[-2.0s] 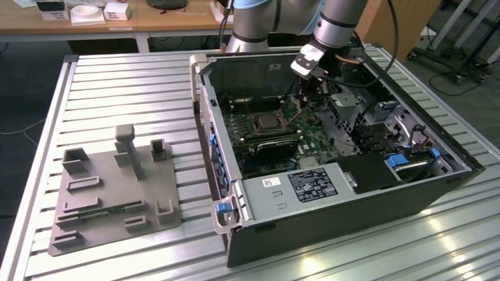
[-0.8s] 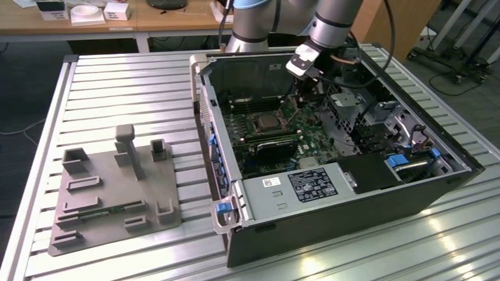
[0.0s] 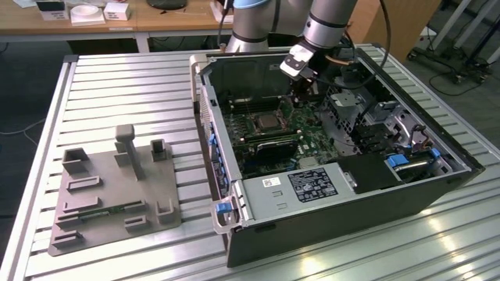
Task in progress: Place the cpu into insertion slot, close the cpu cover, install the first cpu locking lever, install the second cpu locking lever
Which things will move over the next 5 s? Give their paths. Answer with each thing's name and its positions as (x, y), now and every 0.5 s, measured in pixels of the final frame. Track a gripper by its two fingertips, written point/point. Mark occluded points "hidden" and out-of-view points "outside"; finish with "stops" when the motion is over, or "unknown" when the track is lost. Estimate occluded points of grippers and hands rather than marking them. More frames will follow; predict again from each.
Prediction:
gripper: (294, 109)/(294, 109) (291, 109)/(291, 109) (288, 110)/(288, 110) (285, 110)/(285, 110) (283, 111)/(283, 111) (280, 112)/(280, 112) stops

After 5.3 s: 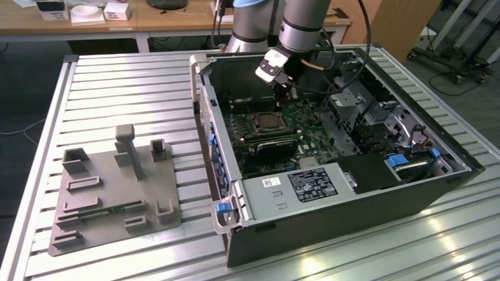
metal CPU locking lever: (281, 117) (280, 118) (279, 118) (277, 119) (275, 121) (274, 122) (273, 123) (272, 126) stops
gripper: (277, 113)/(277, 113) (275, 114)/(275, 114) (272, 115)/(272, 115) (268, 116)/(268, 116) (265, 116)/(265, 116) (263, 117)/(263, 117) (262, 120)/(261, 119) (260, 122)/(260, 122) stops

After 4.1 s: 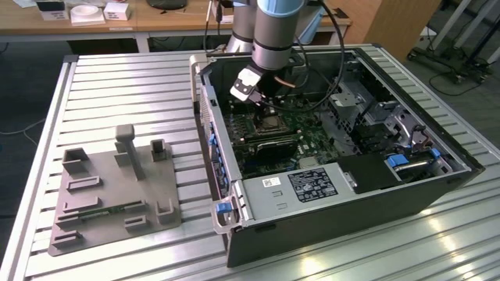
gripper: (259, 125)/(259, 125) (259, 125)/(259, 125) (260, 124)/(260, 123) (261, 123)/(261, 123) (262, 123)/(261, 123) (262, 122)/(262, 122) (262, 120)/(262, 120) (265, 119)/(265, 119) (268, 119)/(268, 119) stops

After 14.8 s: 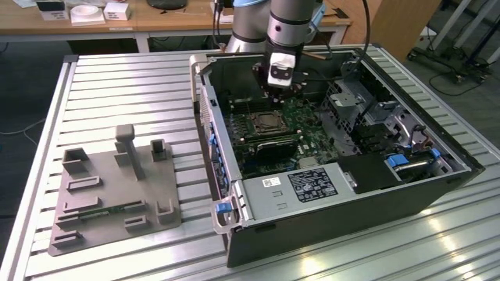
gripper: (272, 108)/(272, 108) (271, 108)/(271, 108) (271, 108)/(271, 108) (270, 106)/(269, 106) (266, 106)/(266, 106) (262, 107)/(262, 107) (258, 107)/(258, 107) stops

